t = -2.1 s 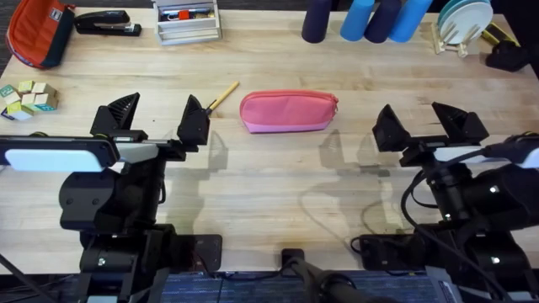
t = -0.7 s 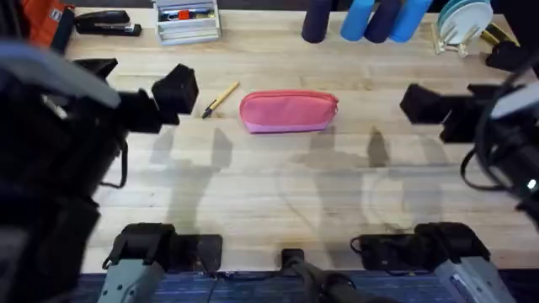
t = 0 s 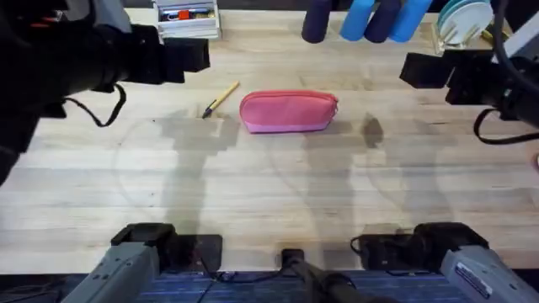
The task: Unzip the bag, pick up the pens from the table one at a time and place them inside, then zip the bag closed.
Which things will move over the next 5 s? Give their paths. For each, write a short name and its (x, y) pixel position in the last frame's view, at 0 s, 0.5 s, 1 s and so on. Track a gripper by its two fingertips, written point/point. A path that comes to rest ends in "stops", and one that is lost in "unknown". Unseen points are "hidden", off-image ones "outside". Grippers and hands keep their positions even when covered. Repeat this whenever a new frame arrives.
robot's left gripper: (144, 47)/(195, 50) (185, 45)/(225, 74) (195, 46)/(228, 81) (213, 60)/(236, 95) (233, 74)/(250, 104) (247, 82)/(259, 111) (256, 98)/(257, 100) stops
robot's right gripper: (414, 60)/(467, 61) (414, 60)/(467, 61) (414, 60)/(467, 61) (414, 60)/(467, 61) (414, 60)/(467, 61) (414, 60)/(467, 61) (414, 60)/(467, 61) (393, 66)/(440, 64) (368, 75)/(399, 82) (370, 76)/(384, 94) (362, 82)/(372, 104)

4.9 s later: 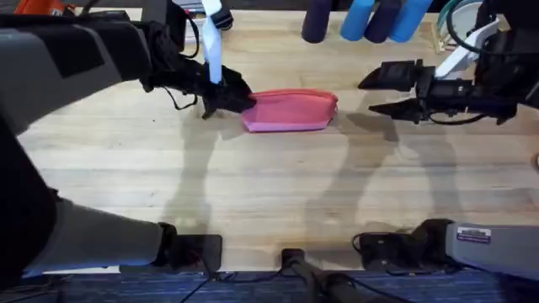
pink zippered pencil bag: (289, 110) (289, 110) (289, 110) (289, 110) (289, 110) (289, 110) (288, 110) (288, 110) (287, 107) (286, 103) (284, 100)
robot's right gripper: (362, 83)/(372, 104) (362, 82)/(371, 105) (346, 86)/(360, 105) (337, 87)/(351, 107) (327, 89)/(341, 109) (325, 85)/(339, 107) (328, 90)/(336, 103) (330, 92)/(334, 100) (334, 96)/(334, 96) (337, 89)/(337, 89) (321, 75)/(321, 75)

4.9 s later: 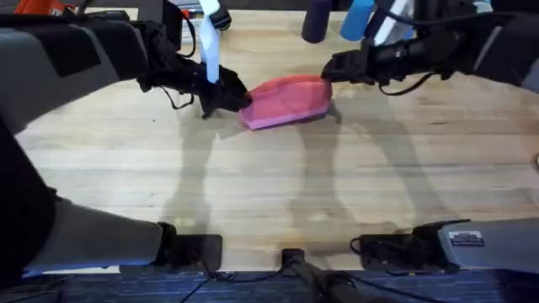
pink zippered pencil bag: (286, 100) (278, 100) (271, 100) (264, 99) (263, 98) (275, 104) stops
robot's right gripper: (325, 74)/(325, 74) (305, 79)/(305, 79) (288, 73)/(288, 73) (275, 73)/(275, 73) (268, 71)/(268, 71) (287, 51)/(315, 60) (326, 5)/(354, 21) (326, 5)/(354, 21) (326, 6)/(354, 22) (324, 13)/(351, 34) (318, 40)/(352, 56)

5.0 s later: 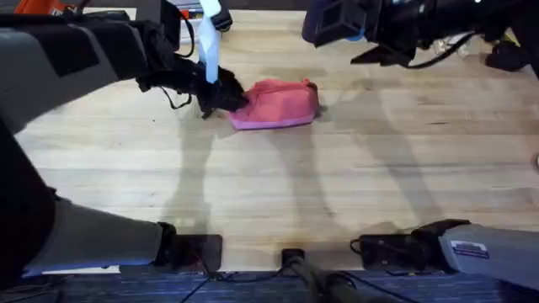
pink zippered pencil bag: (275, 104) (275, 104) (275, 104) (275, 104) (275, 104) (275, 105) (276, 106) (278, 107) (284, 98) (288, 88) (284, 83)
robot's right gripper: (318, 40)/(352, 56) (314, 35)/(355, 44) (309, 41)/(348, 49) (294, 54)/(330, 60) (289, 71)/(323, 77) (288, 79)/(315, 84) (298, 82)/(305, 84) (306, 85)/(310, 85) (310, 71)/(310, 71) (310, 49)/(310, 49) (299, 44)/(299, 44)

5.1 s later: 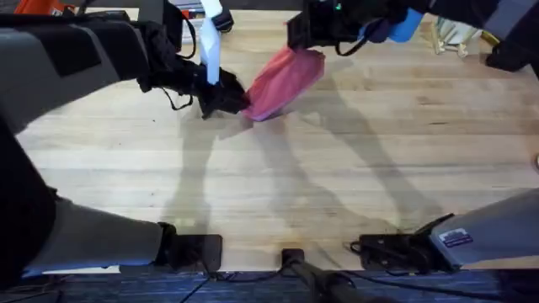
pink zippered pencil bag: (283, 82) (281, 81) (279, 80) (277, 78) (279, 84) (281, 89) (283, 95) stops
robot's right gripper: (293, 42)/(293, 42) (264, 39)/(264, 39) (254, 39)/(254, 39) (269, 35)/(285, 35) (300, 21)/(339, 28) (299, 21)/(338, 29) (310, 22)/(347, 44) (307, 37)/(342, 58) (307, 41)/(341, 61) (303, 52)/(334, 70) (314, 62)/(323, 67)

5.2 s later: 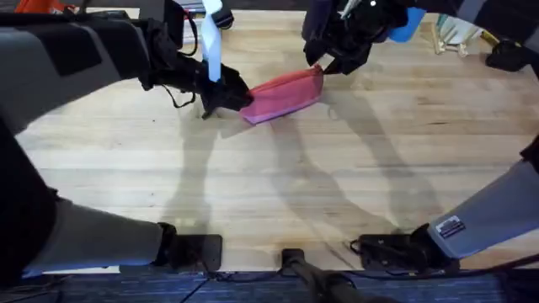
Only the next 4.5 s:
robot's left gripper: (254, 97)/(254, 97) (254, 97)/(254, 97) (254, 97)/(254, 97) (254, 97)/(254, 97) (253, 98)/(253, 98) (253, 98)/(253, 98) (254, 98)/(254, 98) (248, 84)/(261, 113) (234, 73)/(251, 104) (204, 58)/(231, 99)
robot's right gripper: (313, 61)/(324, 67) (320, 64)/(320, 64) (317, 62)/(317, 63) (282, 71)/(282, 71) (250, 82)/(250, 82) (235, 81)/(261, 83) (266, 50)/(305, 48) (275, 51)/(310, 31) (266, 56)/(292, 24) (259, 50)/(277, 6)

